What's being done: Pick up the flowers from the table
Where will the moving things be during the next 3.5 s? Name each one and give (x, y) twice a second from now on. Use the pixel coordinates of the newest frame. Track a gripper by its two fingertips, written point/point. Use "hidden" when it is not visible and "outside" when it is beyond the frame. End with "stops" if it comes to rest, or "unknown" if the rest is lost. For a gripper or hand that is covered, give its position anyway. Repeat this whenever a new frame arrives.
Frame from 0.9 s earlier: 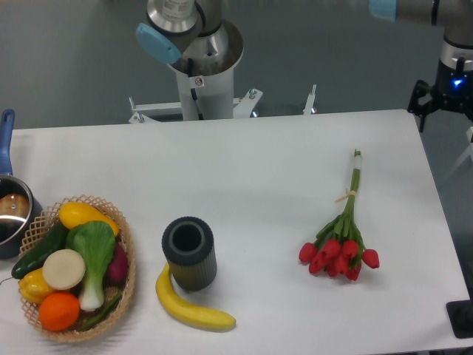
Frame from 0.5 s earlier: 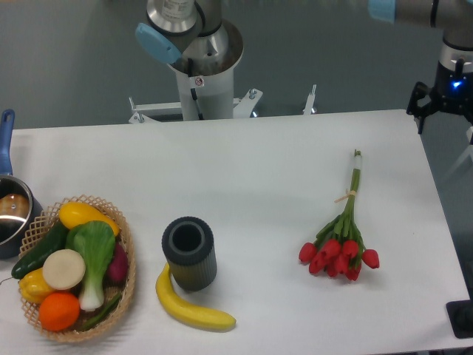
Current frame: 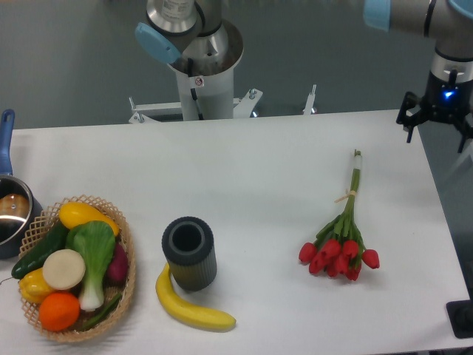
bunch of red tulips: (344, 226) (344, 226) (344, 226) (344, 226) (344, 226) (344, 226) (348, 225) (355, 225)
gripper: (460, 147)/(412, 139) (434, 160)/(390, 152) (394, 175)/(355, 163) (381, 207)/(344, 193) (373, 213)/(338, 198) (361, 215)/(337, 204) (353, 213)/(343, 209) (354, 211)/(351, 210)

